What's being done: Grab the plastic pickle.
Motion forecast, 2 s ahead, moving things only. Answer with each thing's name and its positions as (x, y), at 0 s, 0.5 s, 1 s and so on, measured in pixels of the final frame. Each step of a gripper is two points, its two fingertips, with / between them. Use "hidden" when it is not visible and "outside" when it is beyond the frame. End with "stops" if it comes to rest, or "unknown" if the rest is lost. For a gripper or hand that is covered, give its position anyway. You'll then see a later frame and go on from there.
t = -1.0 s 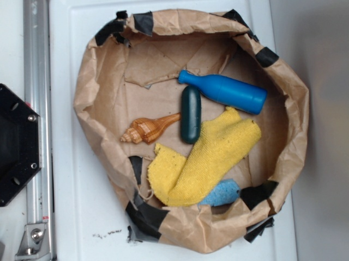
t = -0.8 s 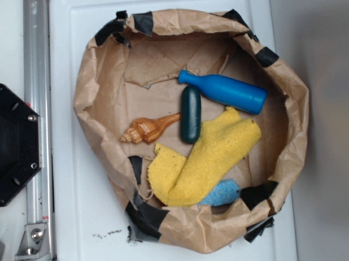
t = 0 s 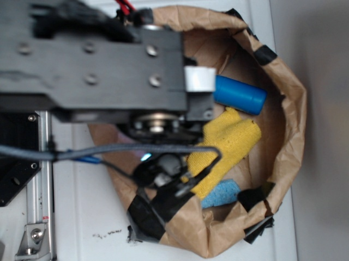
dark green plastic pickle: hidden (190, 115) (189, 116) (187, 118) (183, 119)
black robot gripper: (125, 125)/(146, 157) (157, 113)/(187, 139) (166, 106)/(200, 122) (174, 105)/(198, 120) (174, 108)/(193, 120)

